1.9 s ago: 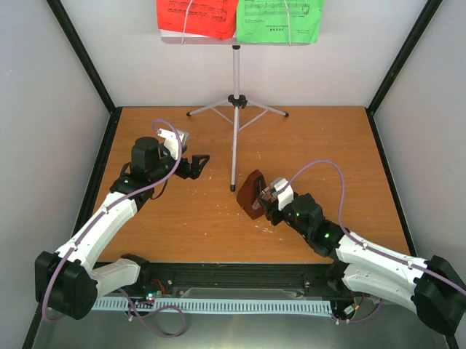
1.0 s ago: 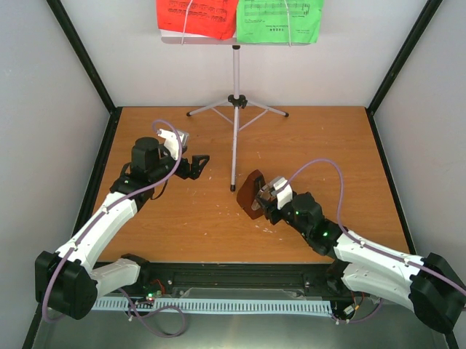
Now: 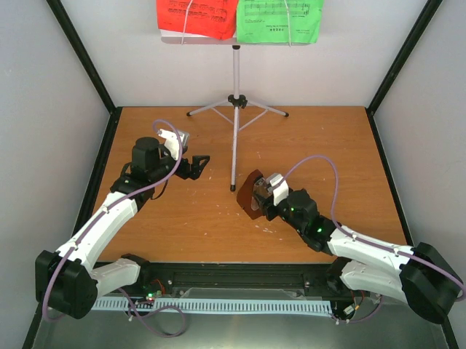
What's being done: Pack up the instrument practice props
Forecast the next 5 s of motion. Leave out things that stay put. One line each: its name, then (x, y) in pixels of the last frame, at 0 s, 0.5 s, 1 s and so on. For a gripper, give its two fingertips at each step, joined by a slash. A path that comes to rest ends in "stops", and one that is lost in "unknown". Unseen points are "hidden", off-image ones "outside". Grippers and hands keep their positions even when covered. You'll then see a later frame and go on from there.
robot's left gripper: (187, 148)/(209, 158) (187, 148)/(209, 158) (187, 148)/(209, 158) (187, 148)/(209, 158) (187, 148)/(209, 158) (186, 148)/(208, 158) (201, 153)/(220, 163) (241, 160)/(261, 174) (251, 171)/(266, 184) (252, 172)/(263, 181) (251, 182)/(270, 193)
robot's right gripper: (254, 193)/(266, 184) (253, 192)/(266, 183) (254, 190)/(267, 182) (253, 189)/(266, 180) (252, 188)/(266, 180) (252, 198)/(274, 184) (273, 183)/(299, 174) (285, 177)/(310, 172) (286, 182)/(310, 177) (287, 184)/(311, 179) (289, 186)/(313, 182)

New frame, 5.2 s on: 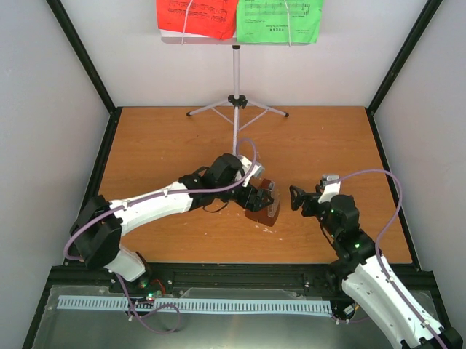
brown wooden metronome: (263, 203) (266, 207) (266, 207) (266, 207) (266, 207) (261, 205) (253, 202) (252, 203) (251, 210) (253, 213) (254, 215)
clear plastic metronome cover: (272, 199) (277, 202) (277, 202) (277, 202) (277, 202) (272, 200) (263, 197) (263, 198) (262, 204) (263, 206) (264, 208)
robot's left gripper: (256, 192)/(273, 202) (244, 180)/(257, 191) (212, 148)/(229, 163) (207, 150)/(226, 167) (215, 155)/(231, 172) (220, 160)/(234, 178) (245, 176)/(254, 195) (256, 179)/(260, 196) (252, 189)/(257, 205) (250, 197)/(258, 214) (251, 197)/(258, 212)
robot's right gripper: (292, 186)/(316, 186) (290, 195)/(312, 200) (293, 205)/(313, 215) (285, 217)/(299, 224) (287, 211)/(300, 217) (279, 206)/(290, 209) (268, 196)/(281, 197) (273, 197)/(291, 198) (276, 199)/(295, 201) (277, 206)/(295, 208) (276, 208)/(294, 211)

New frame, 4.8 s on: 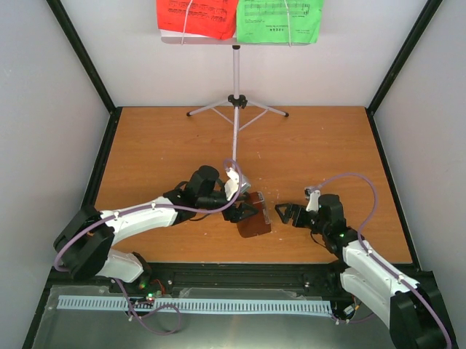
brown wooden metronome: (254, 215) (255, 214) (257, 209) (260, 202) (261, 199) (260, 197) (259, 195) (258, 194) (257, 193) (257, 199) (257, 200)
clear plastic metronome cover: (264, 208) (265, 206) (267, 199) (267, 190) (267, 186) (266, 184) (266, 182) (265, 181) (264, 180) (266, 189) (267, 190)
robot's left gripper: (251, 198)/(258, 212) (254, 195)/(260, 208) (251, 185)/(258, 194) (252, 178)/(259, 184) (251, 176)/(259, 181) (251, 175)/(259, 180) (251, 173)/(259, 178) (251, 172)/(259, 177) (250, 171)/(259, 176) (253, 176)/(260, 185) (254, 177)/(260, 187)
robot's right gripper: (276, 206)/(295, 209) (276, 209)/(294, 213) (276, 207)/(292, 208) (264, 217)/(280, 215) (259, 221)/(274, 219) (255, 220)/(273, 216) (254, 217)/(272, 213) (256, 217)/(269, 214) (258, 216)/(267, 214) (259, 207)/(281, 203) (272, 214)/(288, 214)

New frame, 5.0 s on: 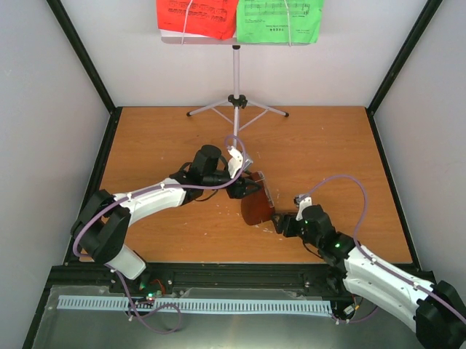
brown wooden metronome: (257, 200) (262, 193) (262, 191) (262, 190) (261, 194) (259, 198) (258, 201) (258, 201) (257, 201) (251, 202) (243, 206)
clear plastic metronome cover: (267, 190) (269, 181) (269, 178) (268, 177) (269, 183) (270, 189) (270, 193) (270, 193) (269, 193) (262, 195) (253, 200)
robot's left gripper: (254, 177)/(260, 187) (253, 171)/(262, 177) (252, 170)/(262, 175) (252, 167)/(262, 172) (252, 168)/(261, 175) (258, 180)/(265, 192) (251, 179)/(263, 201) (225, 154)/(238, 169) (185, 141)/(205, 148) (178, 141)/(201, 149) (178, 141)/(200, 149)
robot's right gripper: (272, 215)/(287, 214) (259, 216)/(277, 214) (251, 214)/(273, 209) (256, 212)/(268, 209) (251, 208)/(273, 204) (278, 188)/(302, 189) (282, 197)/(305, 199) (282, 197)/(303, 201) (280, 201)/(296, 204) (269, 205)/(283, 205) (259, 208)/(274, 204)

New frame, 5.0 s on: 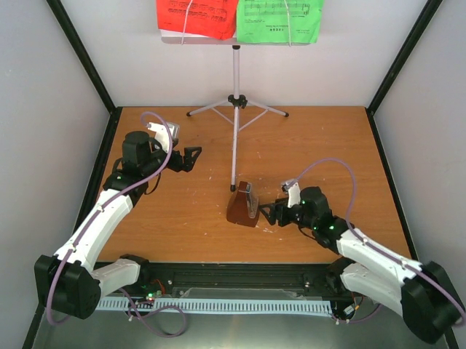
brown wooden metronome: (242, 206) (242, 206) (242, 207) (255, 205) (291, 196) (312, 187) stops
clear plastic metronome cover: (252, 201) (252, 201) (251, 202) (263, 202) (294, 192) (315, 184) stops
white tripod music stand: (237, 80) (237, 80) (237, 80) (237, 80) (237, 80) (237, 80) (237, 80) (237, 80) (237, 80) (233, 85) (227, 100)
green sheet of music: (280, 20) (280, 20) (280, 20) (280, 20) (280, 20) (280, 20) (280, 20) (280, 20) (280, 20) (276, 24) (271, 36)
red sheet of music: (197, 17) (197, 17) (197, 17) (197, 17) (197, 17) (197, 17) (197, 17) (197, 17) (197, 17) (191, 20) (180, 30)
robot's left gripper: (177, 141)/(200, 149) (176, 141)/(200, 149) (176, 142)/(200, 150) (176, 142)/(200, 150) (176, 142)/(200, 150) (176, 142)/(199, 149) (195, 148)/(211, 147) (225, 130)/(238, 129) (234, 128)/(242, 128) (238, 130)/(240, 130) (231, 153)/(233, 153)
robot's right gripper: (259, 207)/(275, 201) (238, 187)/(253, 171) (235, 202)/(245, 188) (238, 201)/(249, 189) (285, 180)/(302, 180) (308, 171)/(331, 176) (303, 165)/(331, 168) (300, 176)/(326, 176) (301, 177)/(327, 179) (300, 179)/(325, 182) (300, 180)/(325, 184)

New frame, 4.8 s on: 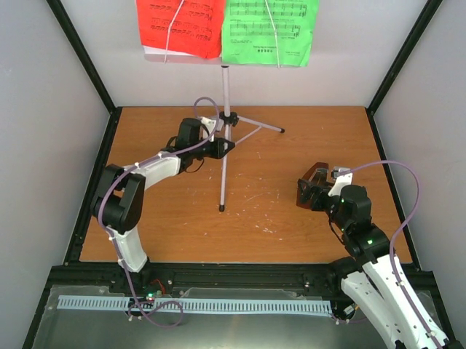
white tripod music stand: (226, 94) (227, 111) stops
green sheet of music: (269, 31) (274, 46) stops
red sheet of music: (181, 26) (178, 38) stops
robot's left gripper: (232, 146)/(234, 146) (231, 169)/(233, 169) (224, 169)/(236, 174) (214, 162)/(230, 170) (214, 161)/(225, 179) (217, 122)/(223, 149) (225, 115)/(230, 136) (223, 108)/(228, 130) (235, 82)/(239, 96) (265, 64)/(269, 76) (273, 54)/(277, 62)
robot's right gripper: (300, 180)/(325, 183) (300, 182)/(325, 186) (300, 182)/(325, 186) (300, 183)/(324, 187) (301, 166)/(326, 169) (309, 108)/(332, 107) (304, 89)/(313, 87) (302, 86)/(308, 85) (299, 75)/(304, 73) (298, 54)/(303, 51) (299, 43)/(300, 43)

